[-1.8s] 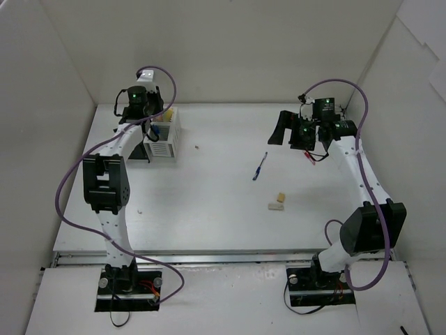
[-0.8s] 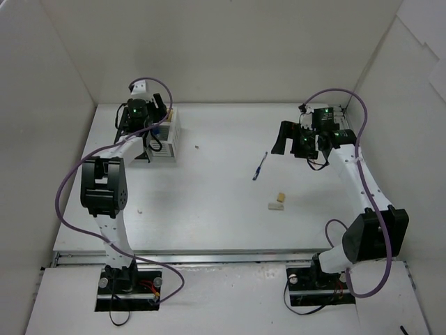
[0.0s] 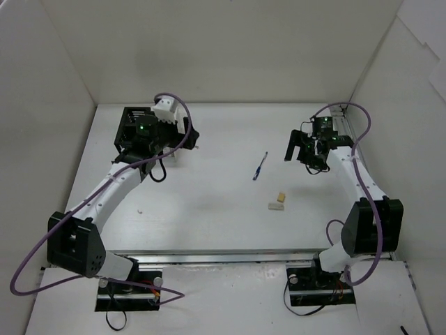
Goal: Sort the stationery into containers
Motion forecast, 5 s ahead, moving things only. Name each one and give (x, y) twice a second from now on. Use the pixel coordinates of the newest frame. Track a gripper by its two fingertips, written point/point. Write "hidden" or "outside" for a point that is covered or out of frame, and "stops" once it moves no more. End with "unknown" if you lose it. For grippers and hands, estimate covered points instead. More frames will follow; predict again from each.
blue pen: (260, 166) (260, 166) (257, 167) (242, 175) (226, 194) (224, 188) hidden hidden hidden hidden hidden
robot's left gripper: (176, 129)/(198, 133) (168, 158)/(191, 162) (159, 160)/(184, 163) (178, 161)/(197, 176) (210, 171)/(216, 196) (224, 181)/(225, 195) (225, 185)/(225, 186) (191, 153)/(192, 153) (138, 107)/(139, 107) (136, 92)/(137, 92) (130, 100)/(133, 99)
robot's right gripper: (285, 160)/(307, 166) (249, 160)/(269, 164) (253, 172)/(254, 172) (240, 173)/(241, 173) (231, 199)/(232, 198) (226, 190)/(227, 190) (223, 182)/(225, 181) (252, 143)/(272, 144) (286, 137)/(309, 146) (295, 134)/(317, 144) (296, 144)/(318, 148)

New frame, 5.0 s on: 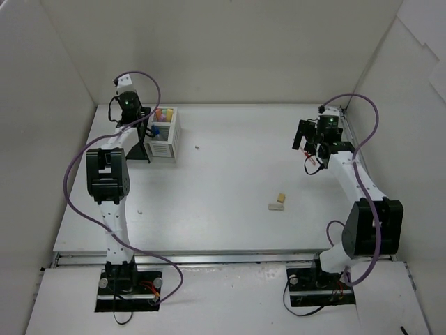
red pen: (305, 151) (305, 151) (305, 151) (303, 151) (300, 151) (261, 156) (237, 163) hidden hidden hidden (133, 100)
robot's left gripper: (131, 99)/(133, 99) (119, 108)/(140, 101) (117, 97)/(141, 92) (131, 111)/(155, 109) (135, 108)/(160, 110) (215, 131)/(224, 155) (226, 149)/(224, 174) (230, 167)/(229, 175) (227, 165)/(227, 166) (161, 103)/(162, 103) (132, 82)/(133, 82)
robot's right gripper: (296, 143)/(319, 148) (301, 142)/(322, 141) (300, 164)/(314, 163) (303, 163)/(309, 162) (304, 161)/(305, 161) (267, 160)/(267, 160) (234, 179)/(234, 179) (227, 178)/(228, 178) (227, 169)/(236, 170) (261, 150)/(284, 150) (280, 146)/(304, 149)

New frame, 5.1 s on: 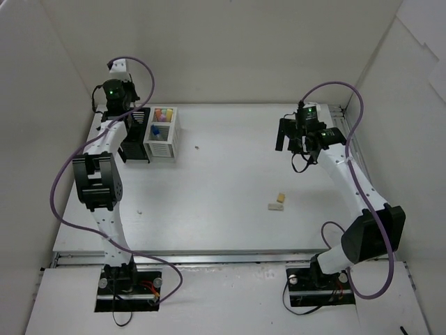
red pen: (133, 100) (131, 115) (131, 115) hidden (131, 115) stops
small yellow eraser: (281, 198) (281, 198) (281, 198) (281, 198) (279, 197) (247, 181) (227, 183) (223, 180) (223, 176) (214, 167) hidden
robot's left gripper: (133, 84)/(133, 84) (126, 96)/(139, 94) (121, 91)/(144, 88) (142, 136)/(165, 133) (128, 146)/(153, 142) (159, 154)/(179, 157) (203, 167)/(216, 172) (216, 173)/(227, 176) (224, 174)/(225, 174) (207, 161)/(207, 162) (121, 128)/(122, 128)
robot's right gripper: (280, 146)/(305, 150) (282, 163)/(306, 166) (276, 185)/(298, 190) (273, 197)/(282, 199) (277, 197)/(280, 198) (242, 181)/(244, 180) (227, 186)/(228, 183) (222, 182)/(224, 179) (223, 178)/(224, 175) (220, 179)/(235, 159) (261, 170)/(284, 170)

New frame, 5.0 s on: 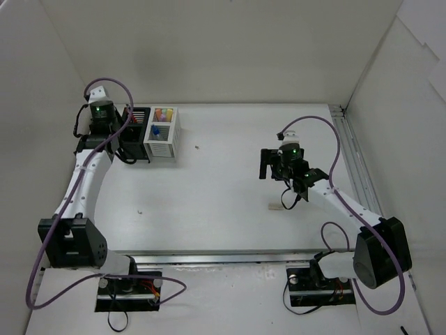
long off-white eraser: (276, 207) (276, 207) (276, 207) (276, 207) (272, 201) (266, 193) (246, 169) (239, 167) (235, 164) (206, 144) hidden
robot's left gripper: (123, 128)/(124, 128) (126, 138)/(127, 138) (122, 139)/(135, 133) (125, 145)/(149, 138) (130, 151)/(153, 145) (168, 149)/(187, 153) (226, 167)/(236, 176) (233, 159)/(242, 165) (239, 163)/(241, 164) (217, 152)/(218, 152) (138, 131)/(139, 131)
robot's right gripper: (260, 170)/(283, 169) (272, 187)/(295, 192) (272, 197)/(294, 205) (272, 203)/(287, 215) (272, 200)/(278, 205) (268, 188)/(269, 189) (247, 164)/(249, 165) (240, 161)/(242, 162) (236, 158)/(238, 159) (242, 149)/(259, 160) (278, 150)/(297, 162)

